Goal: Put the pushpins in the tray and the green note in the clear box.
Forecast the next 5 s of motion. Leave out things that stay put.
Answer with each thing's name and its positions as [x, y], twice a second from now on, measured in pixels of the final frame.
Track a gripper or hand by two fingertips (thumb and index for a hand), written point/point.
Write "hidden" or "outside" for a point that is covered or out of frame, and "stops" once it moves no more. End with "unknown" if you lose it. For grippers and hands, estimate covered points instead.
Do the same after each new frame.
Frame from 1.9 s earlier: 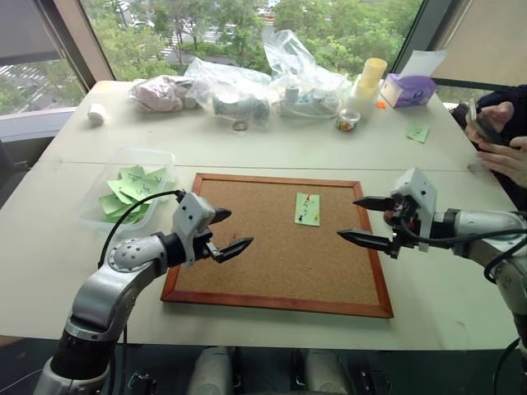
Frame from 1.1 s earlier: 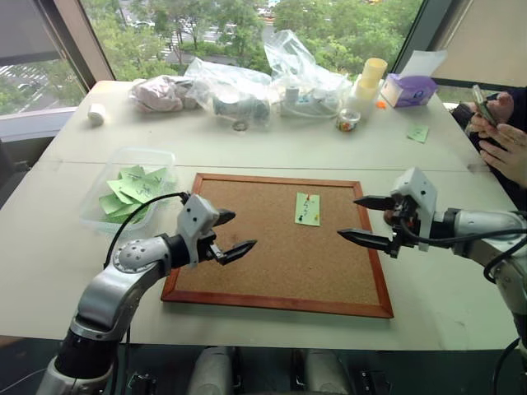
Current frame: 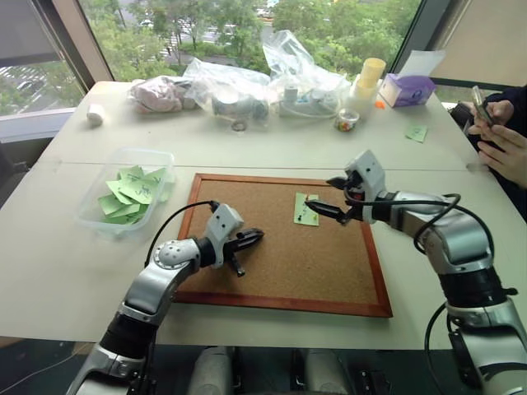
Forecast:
red pushpin: [308, 197] [308, 197] [306, 198] [310, 184] [387, 194] [406, 207] hidden hidden [409, 210] stops
smartphone: [483, 107] [483, 106] [481, 106] [486, 107] [482, 106] [484, 99] [484, 98] [485, 97] [486, 97] [487, 101] [488, 109]
right gripper: [325, 182]/[305, 202] [310, 192]/[297, 202] [306, 197]/[302, 200] [310, 180]/[308, 183] [387, 191]/[384, 193] [406, 204]/[404, 207] [412, 205]/[402, 210] [386, 204]/[371, 211] [336, 210]/[326, 217] [317, 213]/[309, 220] [316, 214]/[312, 217]
hand on the left: [487, 109]/[472, 109] [486, 105]/[473, 110] [485, 106]/[471, 109] [487, 101]/[471, 105] [481, 90]/[463, 92] [497, 77]/[470, 88] [496, 77]/[471, 89] [495, 81]/[472, 90] [491, 87]/[474, 90] [493, 95]/[474, 93] [488, 98]/[472, 100]
hand on the right: [493, 128]/[478, 123] [493, 127]/[478, 123] [492, 126]/[478, 123] [486, 132]/[480, 129] [480, 129]/[477, 135] [502, 117]/[480, 124] [505, 120]/[480, 121] [502, 119]/[480, 120] [503, 118]/[482, 120] [505, 121]/[484, 123] [510, 129]/[486, 131]

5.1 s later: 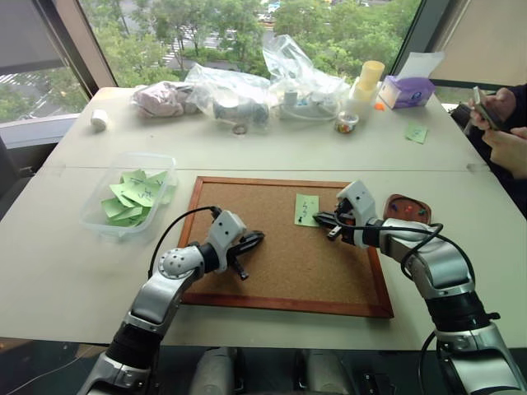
yellow pushpin: [315, 217] [379, 182] [410, 191] [416, 210] [422, 217] [422, 217] [422, 217] hidden hidden hidden [422, 217]
dark green pushpin: [301, 218] [301, 218] [301, 218] [301, 218] [301, 218] [301, 218] [301, 218] [301, 215] [301, 211] [334, 200] [405, 183]
right gripper: [315, 214]/[312, 216] [380, 179]/[377, 181] [410, 189]/[407, 190] [417, 208]/[412, 210] [405, 212]/[391, 219] [357, 209]/[342, 219] [308, 206]/[294, 220] [304, 208]/[294, 217] [302, 207]/[297, 212] [333, 197]/[330, 200] [405, 179]/[402, 181]

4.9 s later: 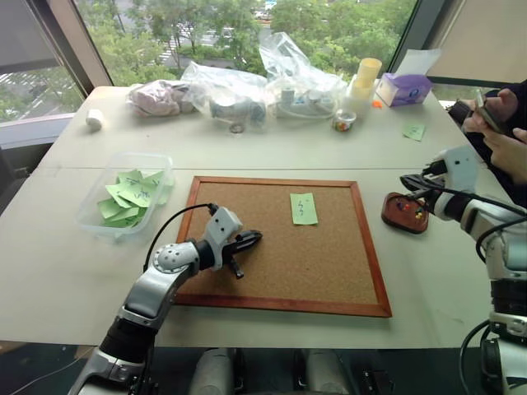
dark green pushpin: [403, 179] [414, 195] [416, 202] hidden hidden [419, 202] stops
green paper note: [306, 209] [306, 209] [306, 209] [306, 209] [306, 209] [306, 209] [304, 209] [296, 211] [291, 215] [286, 219] [282, 221]
left gripper: [260, 233]/[262, 236] [262, 233]/[263, 236] [262, 233]/[264, 236] [263, 233]/[264, 236] [263, 233]/[265, 236] [263, 233]/[265, 236] [263, 233]/[265, 236] [261, 230]/[263, 235] [257, 216]/[262, 230] [253, 202]/[261, 226] [272, 199]/[277, 225]
right gripper: [403, 176]/[399, 178] [414, 191]/[411, 193] [418, 199]/[411, 202] [424, 193]/[400, 201] [405, 183]/[374, 193] [341, 194]/[318, 210] [315, 202]/[296, 215] [298, 212]/[294, 214] [293, 213]/[290, 216] [288, 214]/[286, 218] [285, 217]/[282, 221]

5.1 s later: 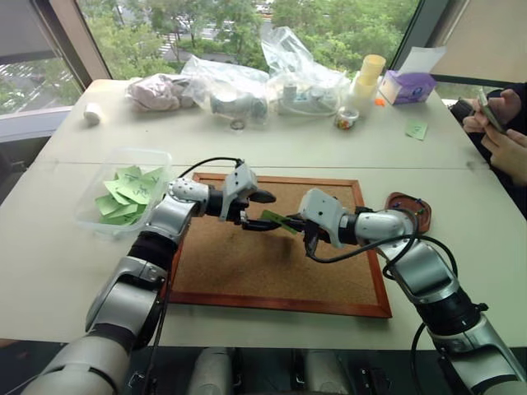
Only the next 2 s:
green paper note: [281, 221] [278, 210] [236, 197] [184, 190] [131, 182]
left gripper: [277, 199]/[282, 225] [278, 207]/[278, 210] [229, 191]/[238, 194] [172, 179]/[193, 183] [114, 168]/[147, 171]
right gripper: [284, 217]/[282, 221] [288, 213]/[286, 216] [293, 207]/[289, 211] [291, 205]/[288, 209] [290, 202]/[287, 207]

